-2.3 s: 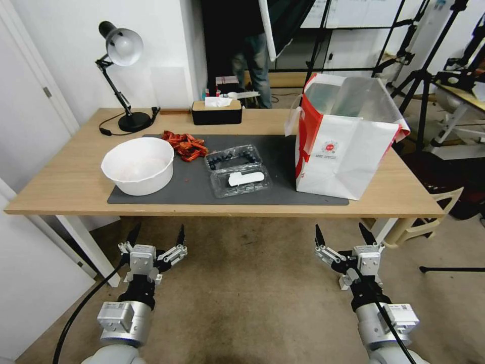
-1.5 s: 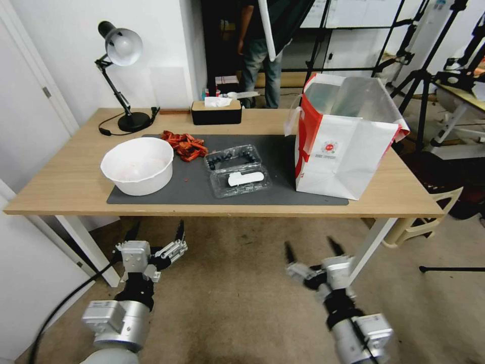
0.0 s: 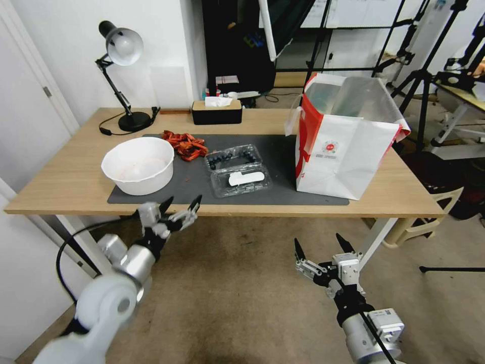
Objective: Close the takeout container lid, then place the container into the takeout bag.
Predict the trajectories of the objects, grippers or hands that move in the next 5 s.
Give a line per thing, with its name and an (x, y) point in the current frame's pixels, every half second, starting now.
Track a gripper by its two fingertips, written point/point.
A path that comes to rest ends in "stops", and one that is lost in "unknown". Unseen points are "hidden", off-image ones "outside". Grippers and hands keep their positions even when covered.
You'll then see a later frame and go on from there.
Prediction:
robot's left gripper: (165, 213)/(196, 211) (195, 182)/(217, 177) (203, 175)/(220, 164) (211, 177)/(228, 165) (214, 176)/(230, 163) (215, 169)/(229, 155) (212, 165)/(225, 149) (208, 163)/(221, 148) (194, 148)/(212, 141) (160, 170)/(191, 180) (147, 223)/(181, 229)
robot's right gripper: (334, 234)/(294, 239) (337, 238)/(298, 243) (337, 242)/(299, 248) (336, 244)/(298, 250) (335, 246)/(297, 252) (334, 249)/(297, 254) (335, 251)/(297, 256) (334, 253)/(297, 258) (332, 251)/(295, 257) (334, 247)/(297, 252) (346, 238)/(306, 242)

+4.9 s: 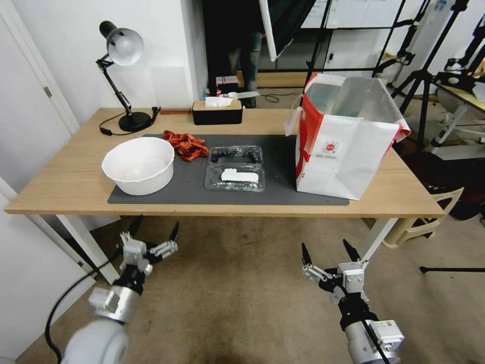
robot's left gripper: (145, 220)/(179, 226) (149, 231)/(183, 236) (153, 227)/(187, 232) (180, 200)/(206, 204) (193, 181)/(211, 177) (191, 168)/(208, 160) (199, 167)/(216, 160) (202, 171)/(220, 164) (206, 173)/(224, 166) (208, 173)/(226, 165) (212, 171)/(228, 162)

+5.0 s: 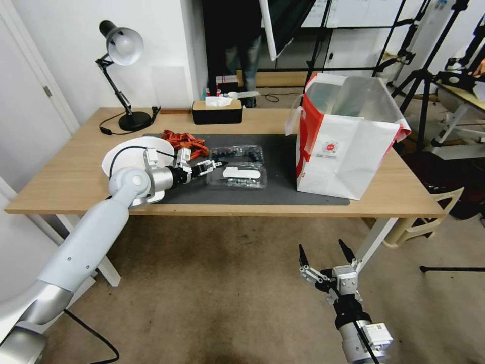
clear plastic takeout container: (236, 167) (239, 161) (241, 155) (242, 155) (242, 154) (241, 151) stops
robot's left gripper: (212, 171)/(228, 162) (215, 164)/(229, 153) (219, 158)/(231, 144) (225, 154)/(236, 139) (233, 147)/(245, 130) (236, 141)/(249, 123) (232, 139)/(248, 123) (229, 141)/(245, 131) (231, 143)/(237, 140) (231, 145)/(231, 145) (230, 145)/(230, 145)
robot's right gripper: (337, 241)/(300, 246) (338, 242)/(300, 247) (338, 242)/(301, 247) (338, 243)/(300, 249) (338, 244)/(301, 249) (339, 244)/(302, 249) (339, 245)/(302, 250) (340, 244)/(302, 249) (341, 243)/(303, 247) (340, 242)/(302, 246) (327, 220)/(295, 222)

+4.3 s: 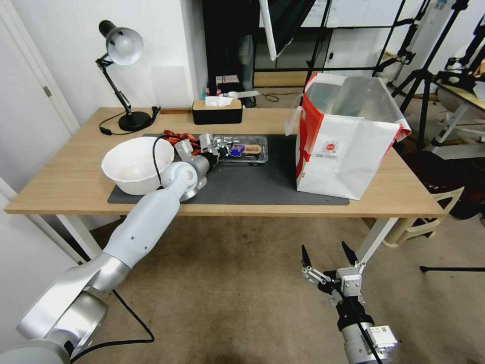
robot's right gripper: (340, 242)/(302, 247) (333, 235)/(298, 237) (314, 209)/(285, 212) (287, 194)/(260, 198) (272, 179)/(245, 182) (281, 160)/(255, 158) (284, 150)/(259, 145) (282, 147)/(258, 142) (283, 153)/(260, 149) (279, 153)/(256, 150) (273, 148)/(251, 146)

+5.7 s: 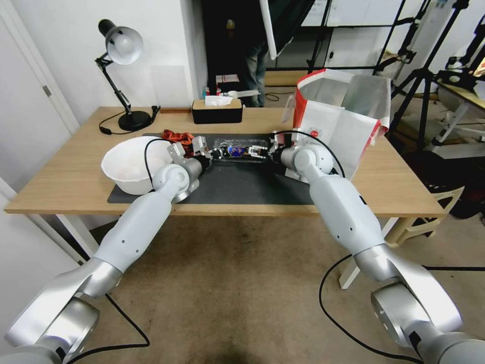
clear plastic takeout container: (241, 150) (241, 150) (238, 151) (236, 152) (236, 152) (236, 152) (233, 150) (229, 147) (232, 139) (257, 87) (320, 45)
robot's left gripper: (226, 147)/(226, 147) (227, 146)/(227, 146) (228, 145)/(228, 145) (227, 145)/(227, 145) (225, 141)/(225, 141) (210, 141)/(211, 141) (179, 155)/(191, 158) (148, 186)/(177, 192) (138, 203)/(168, 206) (132, 210)/(163, 211) (133, 212)/(164, 212)
robot's right gripper: (267, 152)/(245, 149) (266, 157)/(244, 154) (261, 157)/(243, 153) (256, 156)/(249, 154) (257, 155)/(257, 155) (257, 154)/(257, 154) (254, 151)/(253, 151) (249, 145)/(248, 145) (253, 133)/(253, 133) (276, 84)/(276, 84) (361, 35)/(361, 35)

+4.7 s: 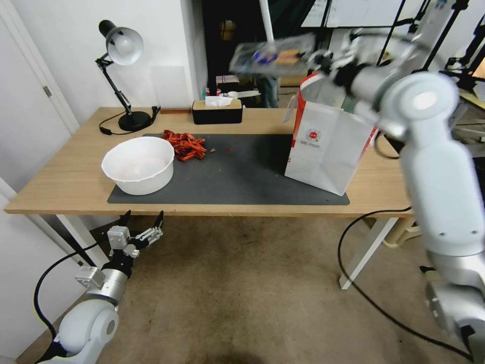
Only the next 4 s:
clear plastic takeout container: (273, 56) (342, 48) (367, 78) hidden hidden hidden hidden hidden hidden
robot's left gripper: (132, 211)/(162, 211) (135, 213)/(166, 213) (141, 215)/(172, 216) (144, 214)/(174, 215) (144, 213)/(174, 213) (150, 211)/(179, 212) (145, 216)/(175, 217) (143, 224)/(174, 225) (144, 226)/(175, 227)
robot's right gripper: (306, 51)/(306, 50) (386, 45)/(386, 44) (397, 78)/(397, 78) (397, 94)/(386, 86) (401, 88)/(377, 70) (388, 103)/(354, 99) (378, 168)/(339, 169) (361, 218)/(326, 219) (358, 224)/(323, 225)

